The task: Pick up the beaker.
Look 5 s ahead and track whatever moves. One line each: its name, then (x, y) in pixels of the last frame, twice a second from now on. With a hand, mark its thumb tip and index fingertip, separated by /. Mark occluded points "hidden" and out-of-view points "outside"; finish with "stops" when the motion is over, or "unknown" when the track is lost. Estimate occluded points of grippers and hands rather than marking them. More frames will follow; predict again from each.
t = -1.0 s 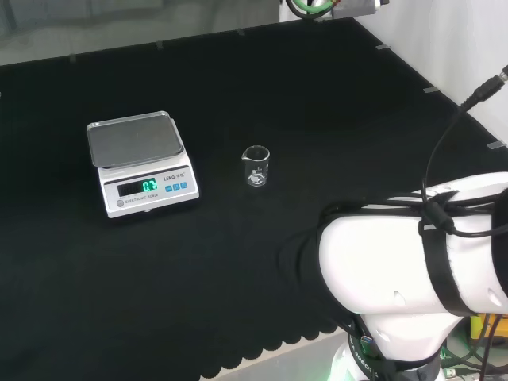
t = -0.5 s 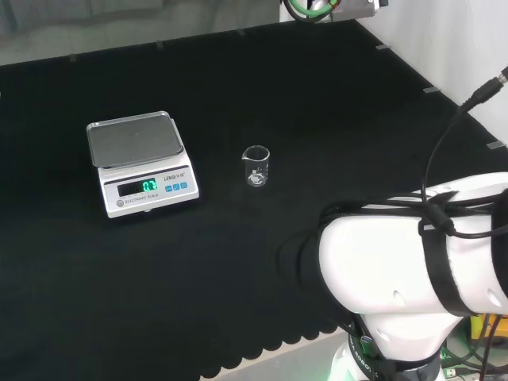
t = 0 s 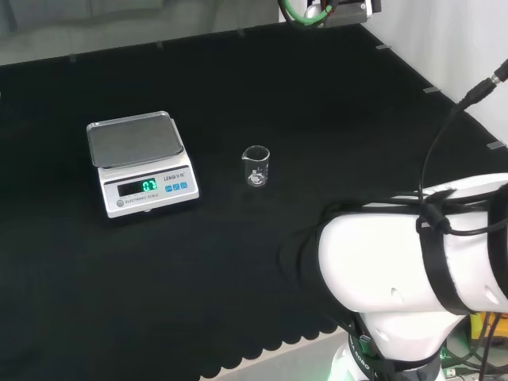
five-fingered robot hand: outside outside outside (221, 62)/(250, 22) (222, 93)/(249, 57) (225, 112)/(253, 79) (229, 125)/(257, 92) (229, 145)/(256, 113) (223, 156)/(248, 124) (221, 164)/(246, 133) (235, 165)/(260, 134)

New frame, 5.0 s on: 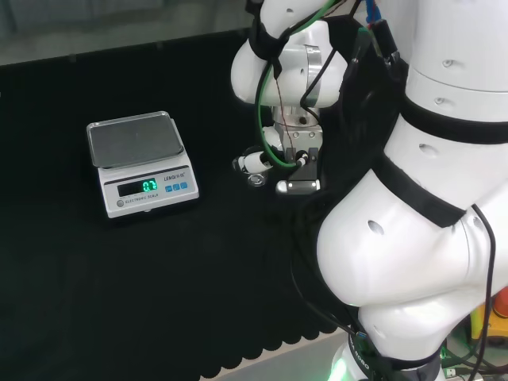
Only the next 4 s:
small glass beaker: (256, 166) (256, 166) (256, 167) (256, 170) (256, 167) (257, 153) (258, 116) (259, 69) (256, 59)
five-fingered robot hand: (235, 165)/(260, 134) (234, 168)/(258, 139) (236, 172)/(253, 146) (240, 177)/(250, 155) (239, 174)/(249, 154) (238, 158)/(249, 138) (238, 119)/(250, 100) (238, 71)/(251, 51) (235, 61)/(248, 41)

